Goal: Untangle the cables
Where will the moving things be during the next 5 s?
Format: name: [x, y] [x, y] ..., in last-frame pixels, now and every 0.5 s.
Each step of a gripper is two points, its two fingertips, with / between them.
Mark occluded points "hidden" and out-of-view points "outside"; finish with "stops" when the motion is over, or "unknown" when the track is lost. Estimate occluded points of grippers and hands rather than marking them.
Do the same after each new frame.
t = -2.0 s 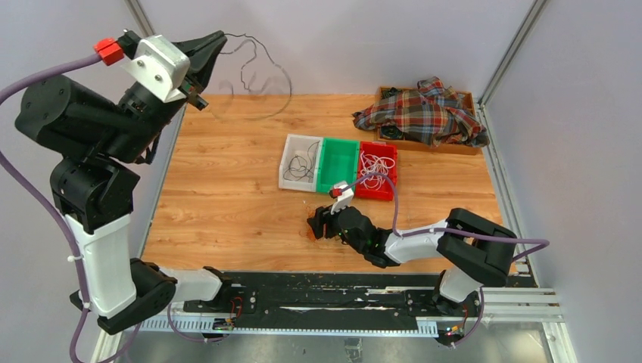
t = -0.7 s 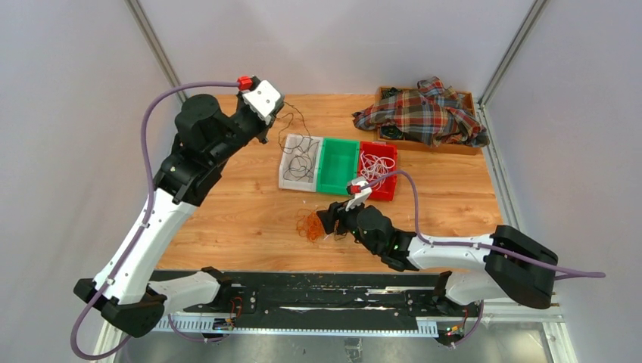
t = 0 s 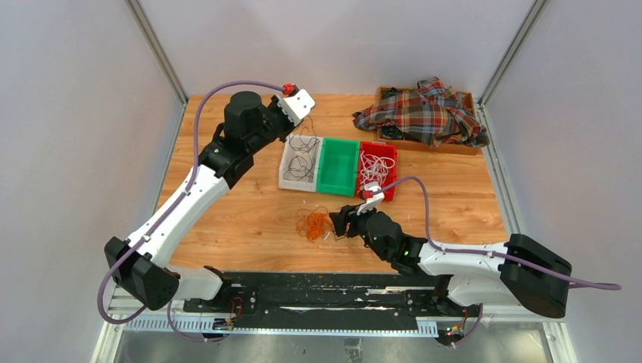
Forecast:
robot's left gripper: [300, 110]/[300, 110] [303, 121]/[303, 121] [300, 132]/[300, 132] [304, 144]/[304, 144] [304, 161]/[304, 161] [299, 142]/[310, 158] [296, 147]/[304, 168] [299, 163]/[301, 174] [301, 161]/[302, 163] [301, 155]/[306, 175] [299, 150]/[305, 178]
robot's right gripper: [330, 213]/[346, 207] [333, 211]/[349, 205] [336, 211]/[352, 206] [340, 210]/[357, 205] [342, 211]/[364, 206] [340, 213]/[364, 207] [340, 214]/[363, 207] [341, 213]/[362, 207] [345, 210]/[362, 206] [342, 210]/[361, 206] [336, 210]/[355, 205]

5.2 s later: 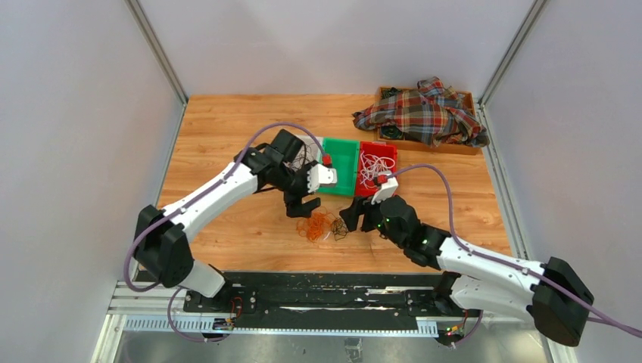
small black cable bundle: [339, 229] [339, 229] [339, 229] [339, 229] [339, 229] [339, 229] [339, 229] [339, 229] [339, 229] [333, 222] [303, 161]
orange cable: [315, 224] [315, 224] [315, 226] [313, 222] [308, 212] [302, 203] [302, 202] [300, 202] [290, 199] [287, 207] [282, 208]
tangled orange cable bundle: [315, 224] [315, 224] [315, 226] [313, 222] [308, 212] [302, 203] [302, 203] [300, 204] [291, 201] [288, 208] [283, 211]
robot's left gripper: [310, 192]/[311, 216] [322, 207]/[323, 221] [318, 209]/[319, 219] [317, 207]/[317, 207] [311, 191]/[311, 191] [310, 186]/[310, 186] [312, 175]/[312, 175] [304, 176]/[304, 176] [295, 176]/[295, 176] [287, 178]/[287, 178] [283, 185]/[283, 185]
robot's right gripper: [341, 211]/[360, 206] [356, 215]/[375, 212] [356, 217]/[374, 214] [357, 216]/[373, 213] [334, 204]/[355, 196] [306, 203]/[322, 189] [314, 208]/[323, 202] [324, 210]/[343, 201] [331, 225]/[345, 221] [332, 206]/[333, 206] [306, 149]/[306, 149]

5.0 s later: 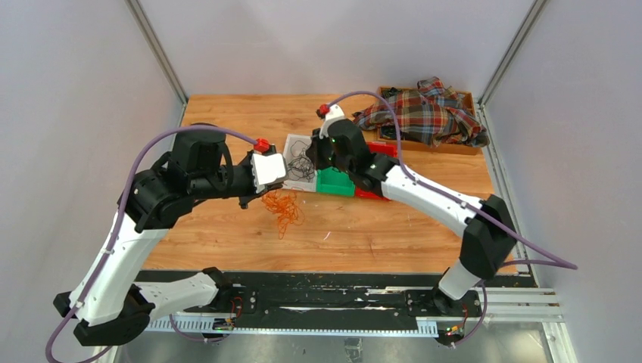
orange cable: [282, 208] [282, 210] [283, 214] [284, 220] [286, 211] [291, 206] [293, 205] [295, 204] [293, 200] [285, 189] [289, 198]
tangled orange cable bundle: [283, 211] [283, 213] [284, 217] [286, 223] [286, 214] [291, 211] [293, 209] [294, 208] [293, 205] [284, 192] [289, 201]
robot's left gripper: [284, 185]/[284, 185] [283, 190]/[283, 190] [286, 190]/[286, 190] [289, 190]/[289, 190] [290, 190]/[290, 190] [281, 169]/[288, 200] [286, 171]/[295, 187] [296, 180]/[299, 183] [294, 177]/[294, 177] [286, 170]/[286, 170] [289, 175]/[289, 175]
robot's right gripper: [307, 152]/[308, 152] [294, 139]/[303, 137] [310, 165]/[323, 156] [287, 207]/[295, 190] [274, 200]/[276, 196] [284, 191]/[284, 191] [287, 194]/[288, 193] [290, 190]/[290, 190] [289, 188]/[291, 186] [293, 182]/[307, 171] [288, 177]/[302, 168]

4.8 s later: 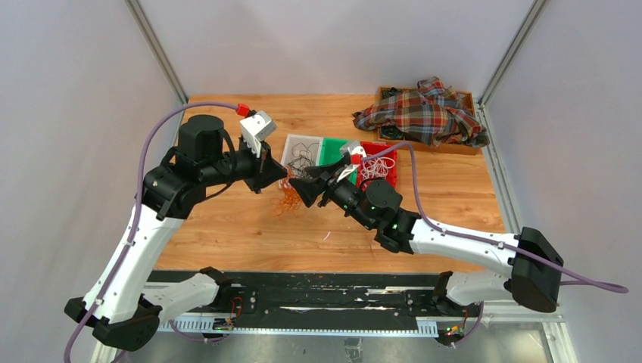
orange cable: [288, 197] [291, 200] [294, 204] [299, 211] [303, 210] [294, 182] [237, 76] [228, 106] [263, 119] [300, 131] [333, 142]
tangled orange cable bundle: [288, 200] [291, 204] [294, 209] [300, 221] [307, 235] [310, 239] [315, 241] [315, 240] [319, 238] [324, 237] [328, 236]
robot's left gripper: [287, 172]/[287, 172] [292, 180]/[292, 180] [296, 173]/[296, 173] [296, 163]/[296, 163] [288, 137]/[288, 137] [271, 94]/[271, 94] [228, 42]/[228, 42] [214, 29]/[214, 29] [282, 95]/[282, 95] [320, 112]/[320, 112] [337, 110]/[337, 110]
robot's right gripper: [290, 179]/[304, 169] [290, 170]/[303, 162] [275, 181]/[287, 173] [279, 191]/[291, 184] [295, 210]/[307, 205] [299, 214]/[311, 209] [302, 215]/[315, 209] [303, 215]/[317, 208] [305, 190]/[320, 183] [327, 186]/[343, 180] [343, 221]/[357, 217]

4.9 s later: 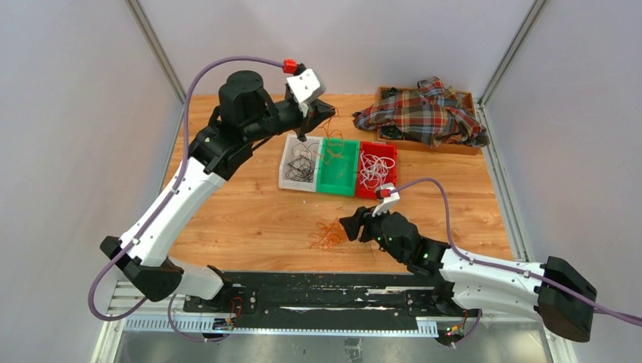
orange cable: [333, 141] [335, 147] [338, 153] [340, 158] stops
robot's left gripper: [336, 111]/[336, 111] [341, 108]/[341, 108] [343, 113]/[343, 113] [353, 132]/[353, 132] [352, 135]/[352, 135] [345, 153]/[345, 153] [341, 140]/[349, 155] [319, 153]/[327, 175] [311, 219]/[314, 238] [315, 230]/[317, 239] [312, 213]/[312, 213]
robot's right gripper: [341, 218]/[355, 214] [351, 226]/[364, 223] [357, 226]/[369, 224] [358, 227]/[370, 225] [359, 226]/[372, 224] [360, 226]/[372, 224] [360, 223]/[372, 220] [365, 220]/[379, 217] [366, 222]/[382, 220] [367, 222]/[383, 221] [359, 218]/[375, 216]

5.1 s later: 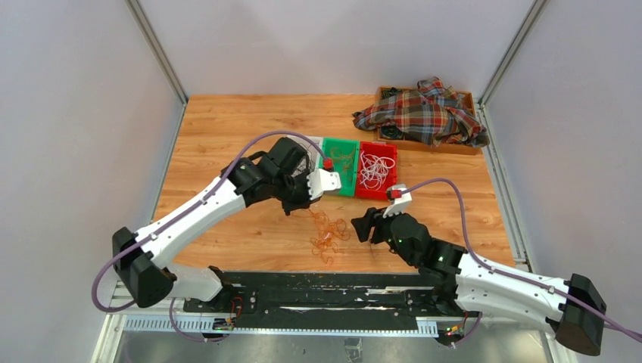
tangled orange cable bundle: [327, 235] [316, 218] [311, 224] [309, 226] [305, 225] [304, 231] [295, 215] [292, 204] [291, 199] [286, 191] [281, 183]
robot's left gripper: [309, 207]/[309, 207] [303, 179]/[303, 179] [302, 182]/[302, 182] [304, 181]/[304, 181] [304, 177]/[304, 177] [295, 146]/[295, 146] [289, 121]/[289, 121] [287, 108]/[287, 108] [284, 96]/[284, 96] [273, 84]/[273, 84] [273, 82]/[273, 82]
robot's right gripper: [353, 219]/[369, 215] [318, 201]/[332, 191] [303, 193]/[315, 181] [292, 188]/[305, 177] [288, 190]/[301, 181] [287, 200]/[298, 194] [299, 213]/[310, 208] [295, 202]/[308, 190] [279, 203]/[290, 193] [300, 207]/[314, 197] [272, 192]/[284, 178]

